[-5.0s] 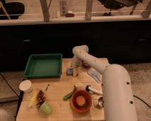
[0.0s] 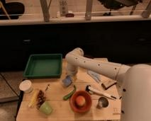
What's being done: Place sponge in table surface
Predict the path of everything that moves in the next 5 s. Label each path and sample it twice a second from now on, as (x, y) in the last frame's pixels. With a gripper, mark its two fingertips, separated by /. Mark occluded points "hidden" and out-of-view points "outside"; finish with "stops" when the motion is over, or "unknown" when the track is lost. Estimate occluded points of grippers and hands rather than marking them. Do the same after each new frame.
blue sponge: (67, 81) (67, 82) (67, 83) (66, 84) (66, 85) (65, 86) (65, 87) (64, 88) (64, 89) (63, 90) (63, 91)
robot's right gripper: (69, 80)/(69, 80) (68, 81)/(68, 80) (68, 82)/(67, 81) (68, 83)/(67, 82) (67, 84)/(67, 84) (67, 85)/(66, 85) (66, 86)/(65, 85) (66, 87)/(65, 86) (65, 87)/(64, 87) (64, 88)/(63, 88) (63, 89)/(62, 88)

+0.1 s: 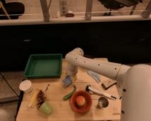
blue sponge: (67, 81) (67, 82) (66, 83) (66, 84) (65, 85) (65, 86) (64, 87) (64, 88) (63, 89) (63, 90) (62, 91)
robot's right gripper: (69, 80)/(68, 80) (68, 81)/(68, 80) (68, 82)/(67, 81) (68, 83)/(67, 83) (67, 84)/(66, 84) (67, 85)/(66, 85) (66, 86)/(65, 86) (65, 87)/(65, 86) (65, 88)/(64, 87) (64, 88)/(63, 88) (63, 89)/(62, 88)

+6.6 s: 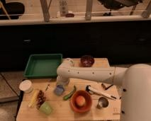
blue sponge: (59, 90) (61, 90) (62, 89) (63, 89) stops
robot's right gripper: (67, 92)/(54, 85) (67, 90)/(53, 84) (68, 89)/(54, 82) (69, 89)/(55, 82) (69, 88)/(55, 81) (68, 87)/(55, 79) stops

